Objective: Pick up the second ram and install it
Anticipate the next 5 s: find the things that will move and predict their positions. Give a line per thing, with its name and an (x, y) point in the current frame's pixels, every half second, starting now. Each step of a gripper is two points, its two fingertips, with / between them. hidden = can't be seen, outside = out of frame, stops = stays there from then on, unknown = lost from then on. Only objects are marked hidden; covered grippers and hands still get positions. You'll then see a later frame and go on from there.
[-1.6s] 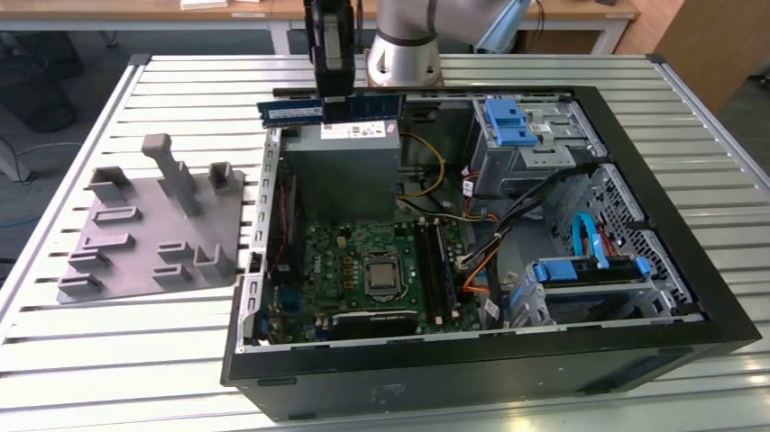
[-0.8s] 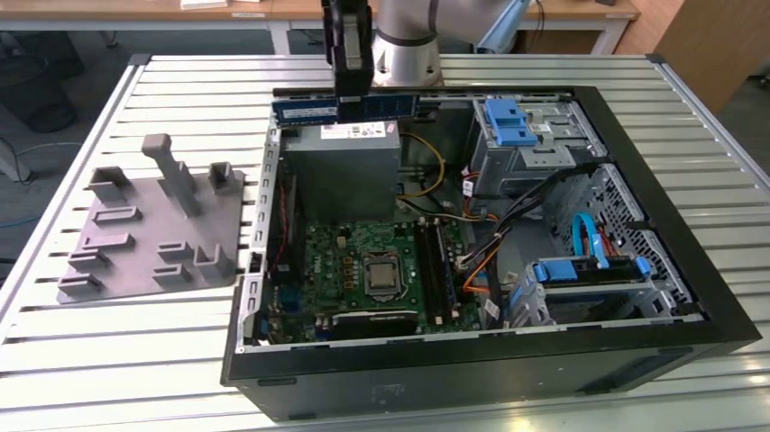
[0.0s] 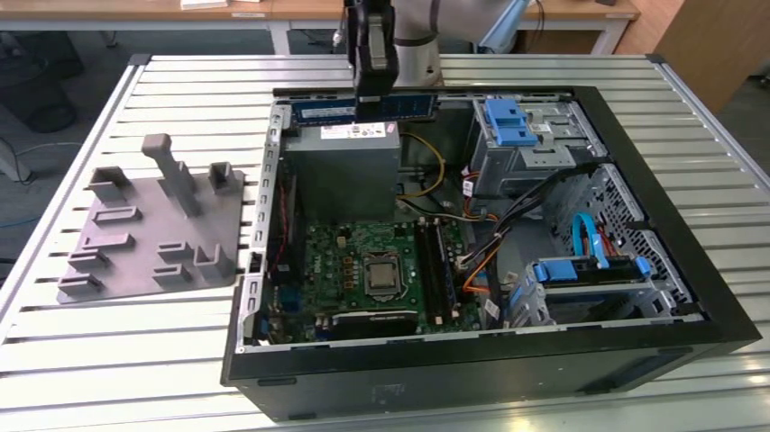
blue RAM stick: (365, 110) (376, 110) (387, 110) (399, 110) (410, 110) (421, 110) (430, 109) (438, 109) (447, 109) (455, 109) (463, 109)
gripper: (367, 118)/(367, 121) (378, 118)/(378, 121) (389, 118)/(390, 120) (401, 118)/(401, 120) (410, 117)/(411, 120) (419, 117)/(420, 120) (428, 117)/(429, 120) (436, 117)/(437, 120) (445, 117)/(445, 120) (456, 117)/(457, 120) (463, 117)/(464, 120)

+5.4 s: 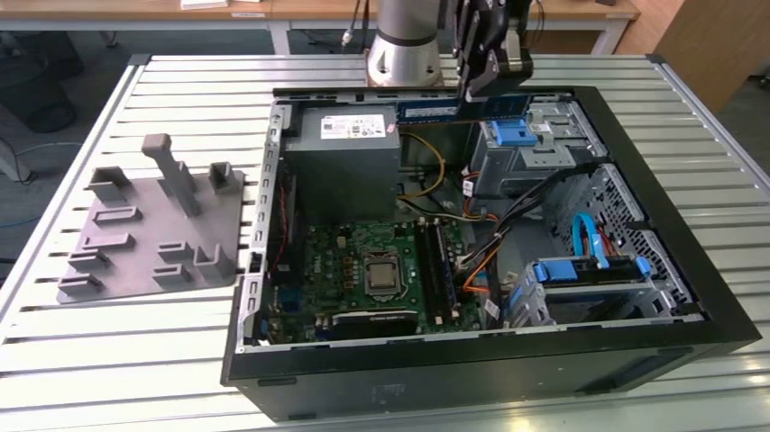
blue RAM stick: (463, 109) (463, 118) (463, 127) (462, 135) (460, 142) (458, 148) (456, 153) (454, 157) (453, 161) (451, 165) (450, 169)
gripper: (462, 118)/(463, 121) (461, 125)/(462, 128) (460, 135)/(461, 137) (459, 142)/(460, 145) (458, 148)/(459, 151) (456, 154)/(457, 157) (455, 159)/(456, 162) (454, 164)/(455, 166) (453, 168)/(454, 170) (452, 171)/(453, 174) (452, 174)/(452, 177)

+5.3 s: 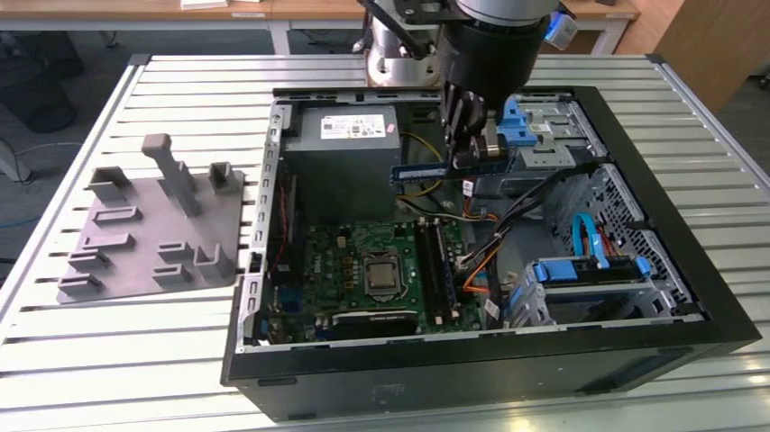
blue RAM stick: (449, 172) (448, 175) (447, 177) (446, 180) (445, 183) (444, 187) (443, 192) (439, 201) (436, 209) (433, 218) (432, 220)
gripper: (451, 176)/(452, 178) (451, 179)/(451, 181) (450, 182)/(451, 185) (449, 185)/(450, 187) (448, 188)/(449, 190) (447, 191)/(448, 194) (446, 197)/(447, 200) (443, 207)/(444, 210) (438, 219)/(438, 222) (433, 225)/(434, 228) (433, 225)/(433, 228)

